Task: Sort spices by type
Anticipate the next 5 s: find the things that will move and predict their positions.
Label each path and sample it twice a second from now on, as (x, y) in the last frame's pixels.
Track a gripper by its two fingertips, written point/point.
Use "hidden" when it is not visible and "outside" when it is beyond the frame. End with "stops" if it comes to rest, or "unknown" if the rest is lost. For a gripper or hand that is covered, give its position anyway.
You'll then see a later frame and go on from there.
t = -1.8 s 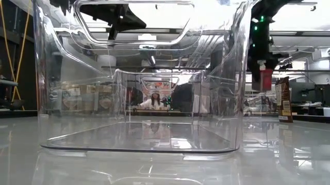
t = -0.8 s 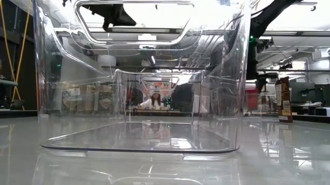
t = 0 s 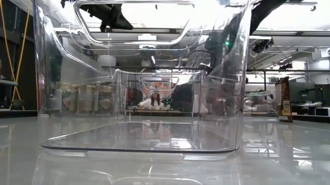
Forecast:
red paprika tin: (223, 97) (227, 99) (242, 100) (248, 100) (248, 105) stops
robot's right gripper: (209, 92)/(218, 95) (214, 89)/(224, 91) (239, 97)/(249, 95) (243, 102)/(252, 101) (239, 103)/(253, 101) (239, 86)/(253, 86) (239, 56)/(254, 60) outside outside outside outside

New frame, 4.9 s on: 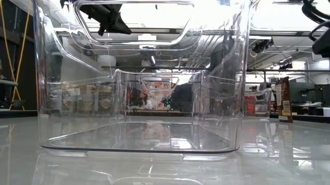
red paprika tin: hidden hidden hidden (230, 51) (229, 83) (231, 98) (232, 103) (231, 104) stops
robot's left gripper: (131, 32)/(131, 32) (131, 32)/(131, 32) (131, 32)/(131, 32) (133, 24)/(133, 24) (134, 14)/(134, 14) (134, 17)/(134, 17) (132, 20)/(132, 20) stops
robot's right gripper: outside outside (302, 31)/(328, 39) (221, 52)/(232, 56) (227, 90)/(236, 89) (229, 97)/(239, 96) (228, 97)/(240, 96) (225, 89)/(236, 89) (222, 99)/(223, 99) (223, 100)/(223, 100) (227, 99)/(227, 99)

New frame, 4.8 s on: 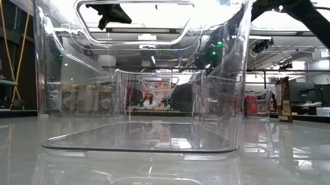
red paprika tin: hidden hidden hidden hidden hidden hidden hidden hidden (311, 105) (275, 106) (275, 106)
robot's right gripper: (226, 99)/(226, 99) (221, 94)/(221, 94) (205, 64)/(205, 64) (321, 25)/(328, 29) outside outside outside outside (306, 91)/(306, 91) (266, 66)/(266, 66) (265, 62)/(285, 69)

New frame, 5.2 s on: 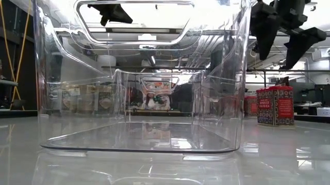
red paprika tin: (275, 106) (275, 106) (266, 98) (240, 77) (219, 63) (226, 100) (226, 102) (226, 104) stops
robot's right gripper: (262, 62)/(287, 71) (260, 93)/(289, 93) (257, 108)/(282, 106) (214, 64)/(228, 68) (215, 73)/(225, 74) (217, 100)/(227, 99) (215, 100)/(229, 99) (214, 92)/(228, 92) (242, 91)/(246, 90) (250, 98)/(250, 98) (244, 100)/(244, 100)

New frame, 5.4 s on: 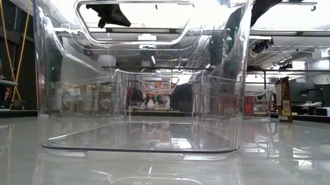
robot's left gripper: (130, 25)/(131, 25) (132, 30)/(132, 30) (132, 31)/(132, 31) (131, 32)/(131, 32) (130, 33)/(130, 33) (103, 26)/(103, 26) (61, 3)/(61, 3) outside outside (50, 88)/(50, 88) (117, 95)/(117, 95)
robot's right gripper: (235, 92)/(235, 92) (202, 94)/(202, 94) (215, 99)/(215, 99) (213, 97)/(213, 97) (209, 71)/(209, 71) (208, 59)/(208, 59) (204, 51)/(204, 51) (212, 42)/(212, 42) (218, 50)/(218, 50) (230, 55)/(230, 55) (231, 55)/(231, 55)

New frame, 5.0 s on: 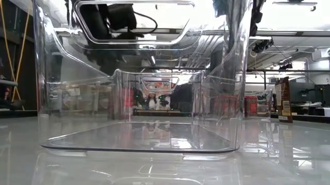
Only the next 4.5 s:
red paprika tin: (121, 103) (133, 105) (136, 105) (138, 105) (153, 105) (166, 105) (166, 105) (167, 105) (169, 105) (171, 105)
clear plastic bin: (143, 77) (162, 86) (175, 93) stops
robot's left gripper: (120, 94)/(120, 94) (159, 102)/(159, 102) (161, 70)/(161, 70) (134, 92)/(134, 92) (175, 84)/(175, 84) (139, 52)/(139, 52) (112, 33)/(112, 33) stops
robot's right gripper: (231, 55)/(231, 55) (213, 49)/(213, 49) (203, 44)/(203, 44) (204, 46)/(204, 46) (202, 45)/(202, 45) (182, 40)/(185, 43) (158, 76)/(175, 87) (156, 83)/(174, 92) (155, 99)/(174, 101) (163, 101)/(174, 102)

